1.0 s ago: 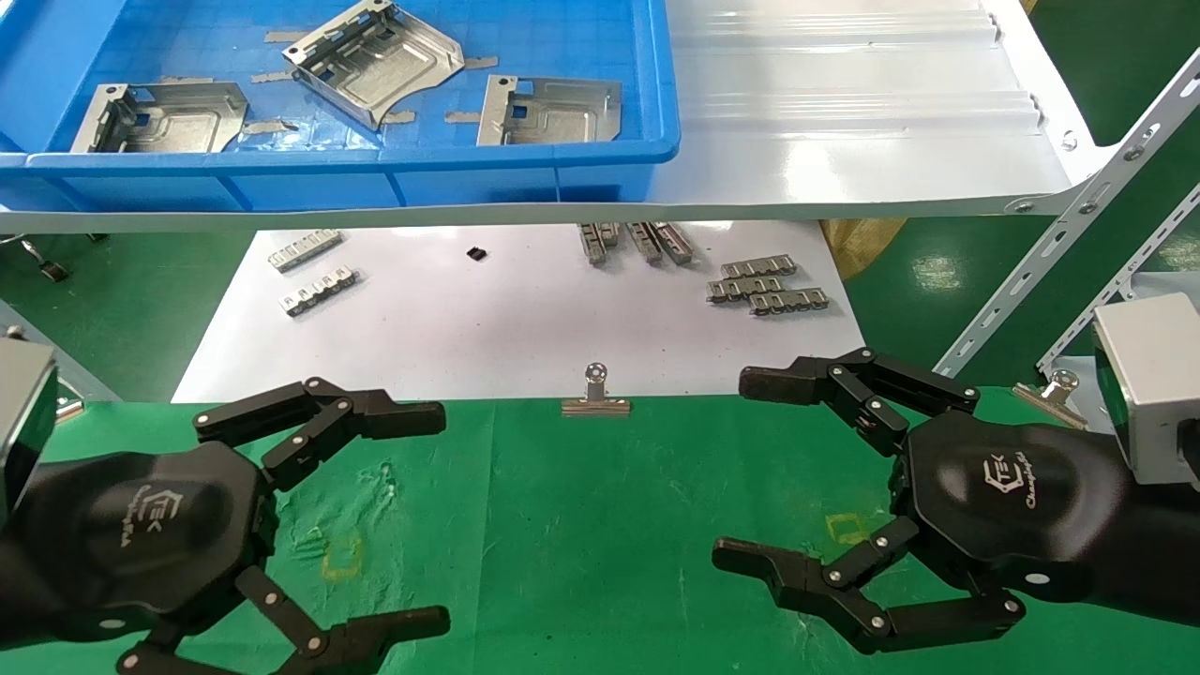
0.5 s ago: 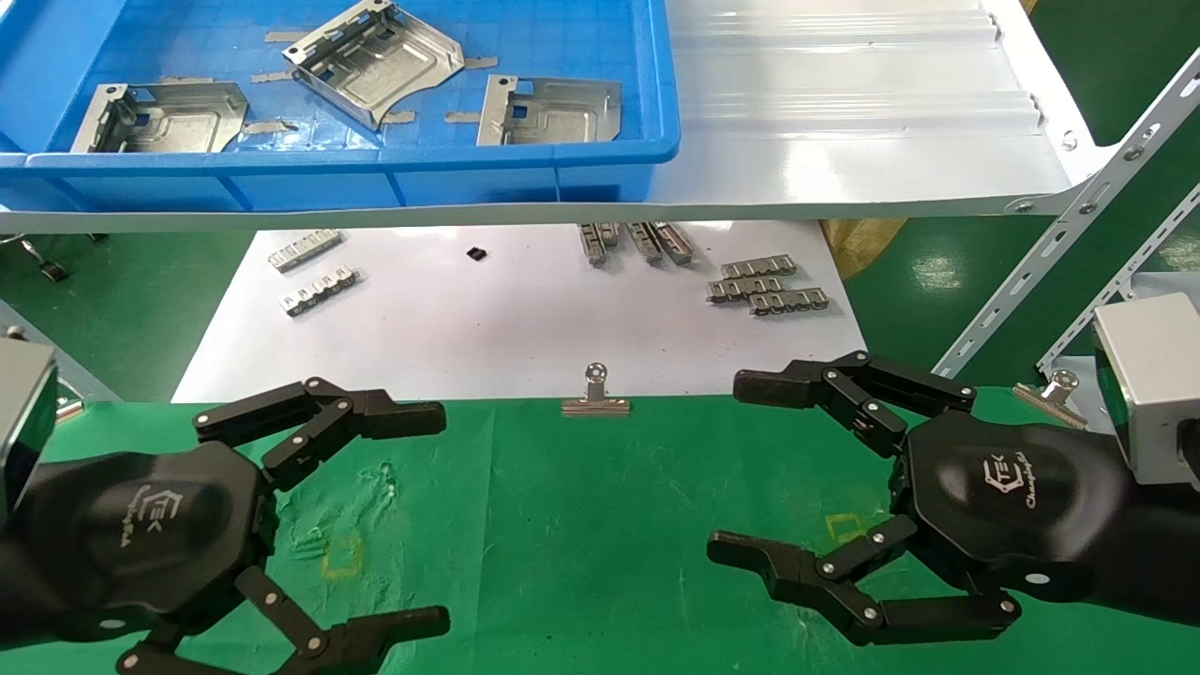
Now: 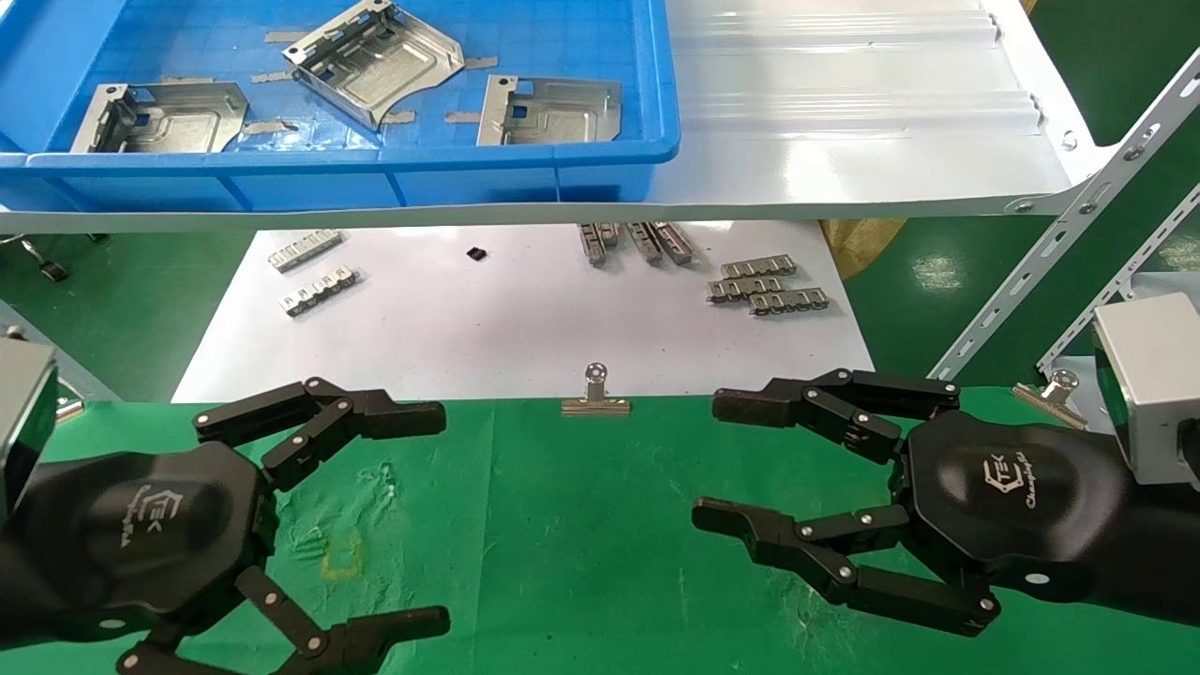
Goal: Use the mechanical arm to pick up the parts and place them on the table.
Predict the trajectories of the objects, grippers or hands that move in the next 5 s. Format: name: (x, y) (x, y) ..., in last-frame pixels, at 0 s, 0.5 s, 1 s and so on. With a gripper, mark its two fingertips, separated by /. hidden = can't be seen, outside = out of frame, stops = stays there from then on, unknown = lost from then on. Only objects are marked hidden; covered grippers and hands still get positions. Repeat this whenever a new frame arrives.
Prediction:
silver metal bracket: (375, 62) (375, 62) (375, 62) (375, 62) (381, 59) (411, 51) (453, 104) (385, 326) (315, 519) (328, 569) (358, 564)
robot's left gripper: (424, 574)/(420, 406) (444, 78)/outside outside (354, 22)/outside (351, 39)/(316, 13) outside (424, 45)/(418, 32) (356, 268)/(352, 253) (317, 466)/(318, 452) (331, 512)/(334, 498) (330, 480)/(331, 452)
robot's right gripper: (706, 514)/(721, 396) (697, 473)/(704, 426) (697, 454)/(699, 443) (697, 453)/(699, 444) (697, 453)/(699, 444) (697, 453)/(699, 444) (697, 461)/(700, 436) (700, 494)/(711, 410) (715, 532)/(731, 385) (723, 547)/(741, 378) (723, 548)/(741, 377)

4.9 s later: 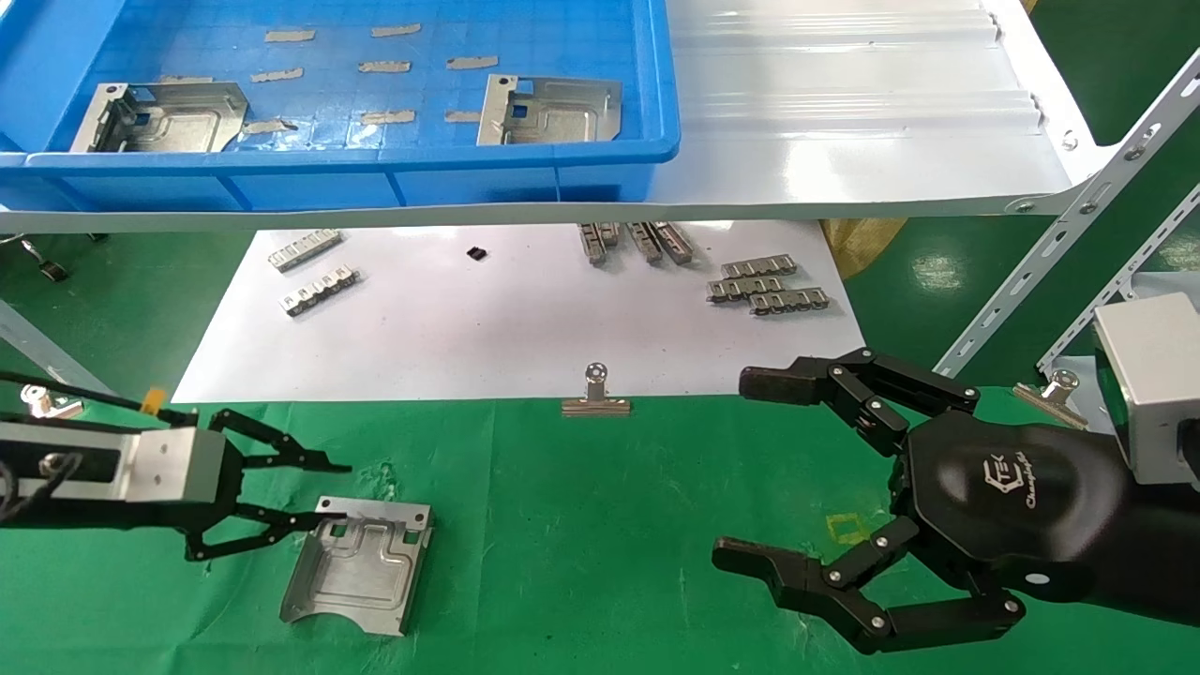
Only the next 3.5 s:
robot's left gripper: (330, 494)/(333, 470) (324, 440)/(314, 389) (344, 452)/(328, 373) (381, 461)/(362, 368) (405, 486)/(390, 376) (420, 553)/(412, 411) (424, 628)/(425, 453) (424, 618)/(423, 447)

